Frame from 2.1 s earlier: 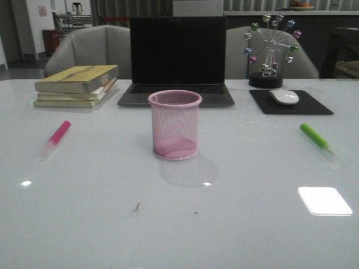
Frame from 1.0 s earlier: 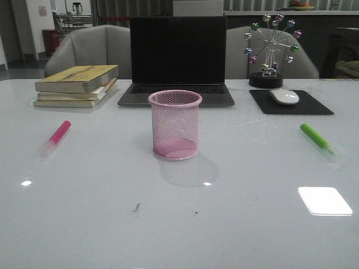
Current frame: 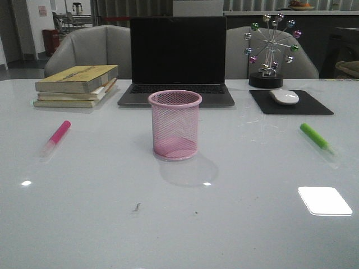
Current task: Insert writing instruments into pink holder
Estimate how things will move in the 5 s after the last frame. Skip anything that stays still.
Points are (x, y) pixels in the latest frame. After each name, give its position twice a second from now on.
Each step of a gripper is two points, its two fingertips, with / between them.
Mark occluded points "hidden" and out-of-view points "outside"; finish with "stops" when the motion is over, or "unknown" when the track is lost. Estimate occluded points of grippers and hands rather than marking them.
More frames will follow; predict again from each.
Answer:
green highlighter pen: (319, 140) (319, 140) (319, 140) (319, 140) (319, 140) (319, 140) (319, 140) (319, 140) (319, 140) (318, 139) (314, 116)
robot's right gripper: outside outside outside outside outside outside (357, 92)/outside (325, 111)/(349, 110) (313, 124)/(336, 124) (311, 142)/(333, 141) (313, 144)/(329, 144)

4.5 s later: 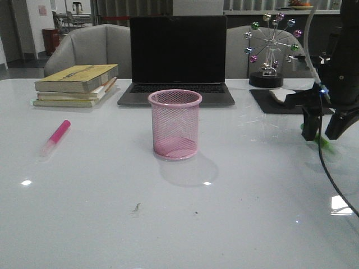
green highlighter pen: (319, 140) (314, 116) (310, 93) (280, 69) (214, 42) (174, 51) (173, 76) (173, 83) (172, 116) stops
robot's right gripper: (311, 140)/(333, 140) (313, 145)/(330, 145) (311, 143)/(326, 143) (282, 26)/(297, 27) outside (167, 49)/(181, 48) (166, 73)/(179, 72) (164, 76)/(180, 74) (169, 63)/(188, 60) outside outside

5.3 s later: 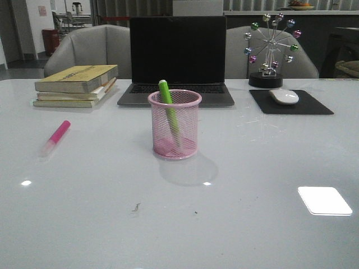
pink highlighter pen: (56, 138) (56, 138) (56, 138) (56, 138) (56, 138) (56, 138) (56, 138) (56, 138) (52, 138) (54, 137) (79, 78)
robot's left gripper: outside outside outside outside outside (0, 32)/(29, 32) (46, 106)/(70, 103) (48, 131)/(71, 131) (49, 139)/(69, 139) (55, 138)/(65, 138) (82, 84)/(91, 83)

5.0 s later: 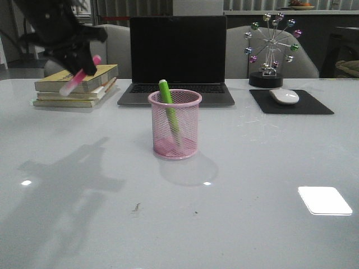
pink highlighter pen: (80, 76) hidden hidden hidden (163, 16) (172, 38) (178, 76) (179, 117) stops
robot's left gripper: (83, 79)/(92, 78) outside outside outside (162, 11)/(174, 10) (177, 51)/(188, 49) (179, 58)/(189, 57) (177, 64)/(196, 63) (137, 1)/(157, 1) outside outside

